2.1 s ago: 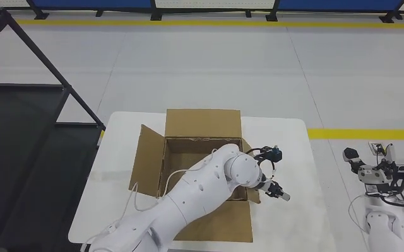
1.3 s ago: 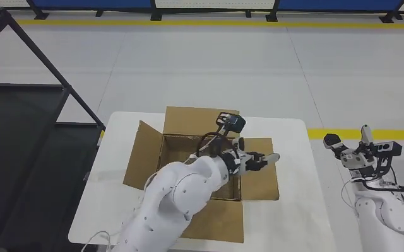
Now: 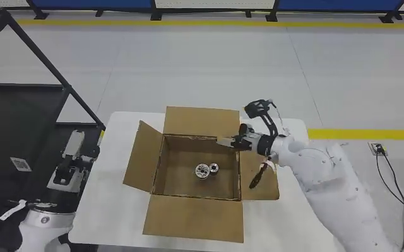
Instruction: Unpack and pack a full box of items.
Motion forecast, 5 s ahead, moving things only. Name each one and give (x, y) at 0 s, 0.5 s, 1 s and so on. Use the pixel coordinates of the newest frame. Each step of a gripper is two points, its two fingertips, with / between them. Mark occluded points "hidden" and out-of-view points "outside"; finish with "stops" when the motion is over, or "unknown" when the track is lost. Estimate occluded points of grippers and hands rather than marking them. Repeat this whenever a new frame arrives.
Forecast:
left gripper: (80, 131)/(94, 150) (69, 142)/(61, 156) (59, 153)/(29, 163) (50, 162)/(3, 168) stops
right gripper: (217, 141)/(242, 127) (210, 155)/(230, 140) (203, 168)/(218, 153) (196, 180)/(207, 164) (197, 179)/(206, 163) (197, 178)/(205, 163) (197, 178)/(205, 163) (198, 178)/(206, 164) (199, 179)/(205, 165) (195, 173)/(200, 161) (185, 167)/(192, 154)

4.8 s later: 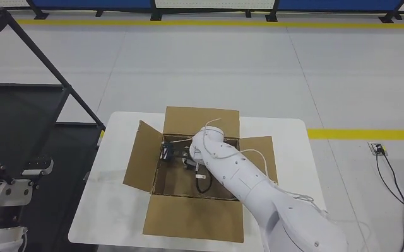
right gripper: (188, 166)/(194, 154) (181, 169)/(189, 155) (260, 164)/(273, 156) (288, 174)/(301, 167) (291, 175)/(304, 170) (286, 171)/(308, 169) (282, 160)/(311, 157) (238, 170)/(259, 156) (211, 173)/(229, 158) (210, 174)/(223, 161) (210, 173)/(219, 163)

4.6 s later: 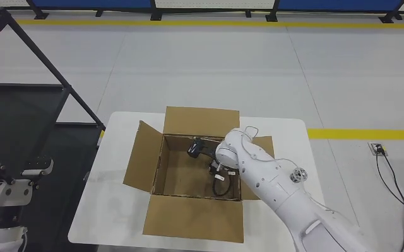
right gripper: (210, 174)/(222, 161) (210, 173)/(219, 164) (216, 173)/(223, 166) (230, 174)/(237, 167) (244, 175)/(252, 168) (265, 182)/(273, 176) (285, 189)/(294, 184) (293, 191)/(303, 187) (291, 189)/(307, 184) (279, 183)/(311, 174) (257, 190)/(287, 166)

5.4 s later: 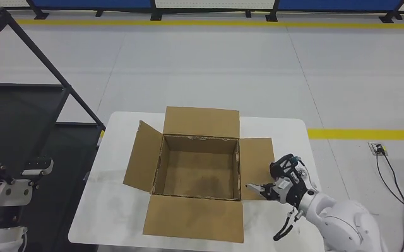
small metal cylindrical part: hidden hidden hidden hidden hidden (299, 188) (307, 183) hidden hidden hidden hidden
right gripper: (246, 185)/(273, 166) (237, 186)/(258, 163) (236, 181)/(259, 159) (247, 177)/(272, 159) (273, 182)/(295, 173) (290, 187)/(306, 185) (302, 183)/(311, 179) (253, 180)/(261, 174) (198, 176)/(206, 169) (185, 172)/(193, 165) (187, 171)/(198, 161)

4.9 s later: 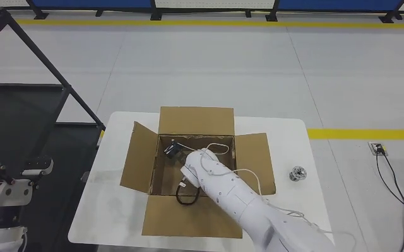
right gripper: (190, 170)/(198, 163) (179, 174)/(201, 155) (202, 172)/(231, 151) (290, 145)/(333, 146) (290, 159)/(319, 159) (290, 173)/(305, 171) (251, 178)/(266, 169) (217, 179)/(231, 167) (202, 176)/(213, 165) (202, 176)/(215, 162) (194, 179)/(216, 154)

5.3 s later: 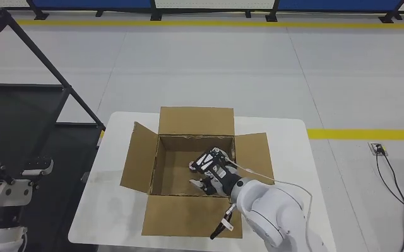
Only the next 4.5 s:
left gripper: (50, 162)/(3, 168) (110, 146)/(112, 170) (163, 163)/(155, 180) (184, 163)/(173, 177) (187, 163)/(176, 177) (185, 162)/(173, 177) (185, 162)/(174, 178) (172, 151)/(165, 171) (144, 149)/(142, 174) (121, 176)/(118, 200)
right gripper: (190, 181)/(216, 150) (232, 151)/(262, 135) (268, 141)/(280, 153) (251, 158)/(254, 155) (221, 162)/(229, 155) (207, 165)/(220, 157) (205, 166)/(219, 157) (209, 160)/(221, 150) (214, 143)/(226, 138) (217, 117)/(230, 123)

